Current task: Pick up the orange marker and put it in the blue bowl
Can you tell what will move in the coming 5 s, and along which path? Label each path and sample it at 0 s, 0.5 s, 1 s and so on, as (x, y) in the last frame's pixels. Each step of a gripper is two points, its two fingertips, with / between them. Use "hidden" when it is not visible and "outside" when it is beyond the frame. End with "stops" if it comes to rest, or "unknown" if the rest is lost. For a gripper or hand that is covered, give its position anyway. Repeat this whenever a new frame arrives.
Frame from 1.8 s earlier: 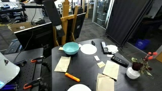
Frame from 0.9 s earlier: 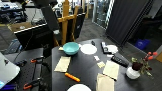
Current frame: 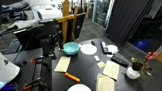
orange marker: (72, 77) (72, 77) (72, 77) (72, 77) (72, 77) (72, 77) (72, 77) (72, 77) (72, 78) (76, 73) (80, 61)
gripper: (56, 59)/(62, 49) (58, 68)/(64, 58) (59, 75)/(65, 65) (61, 78)/(67, 67) (60, 79)/(67, 68) (62, 81)/(69, 71) (66, 82)/(72, 72) (69, 82)/(73, 75) (72, 80)/(73, 78) (75, 75)/(76, 73) (81, 63)/(81, 61)

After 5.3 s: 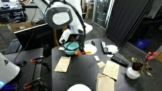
orange marker: (83, 53) (87, 42) (84, 32) (76, 25) (67, 25) (64, 29) (64, 34) (65, 39) (68, 44) (72, 50) (70, 49)
gripper: (84, 54)/(84, 53) (89, 43)/(88, 42) (86, 32)/(85, 31) (77, 25)/(76, 24) (69, 25)/(67, 25) (65, 29)/(64, 29) (65, 34)/(64, 33) (65, 39)/(64, 39) (69, 43)/(67, 43) (72, 44)/(68, 43) (77, 43)/(69, 42)

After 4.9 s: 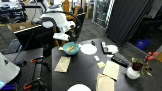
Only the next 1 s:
gripper: (75, 43)/(69, 42) (79, 42)/(71, 40) (81, 40)/(72, 38)

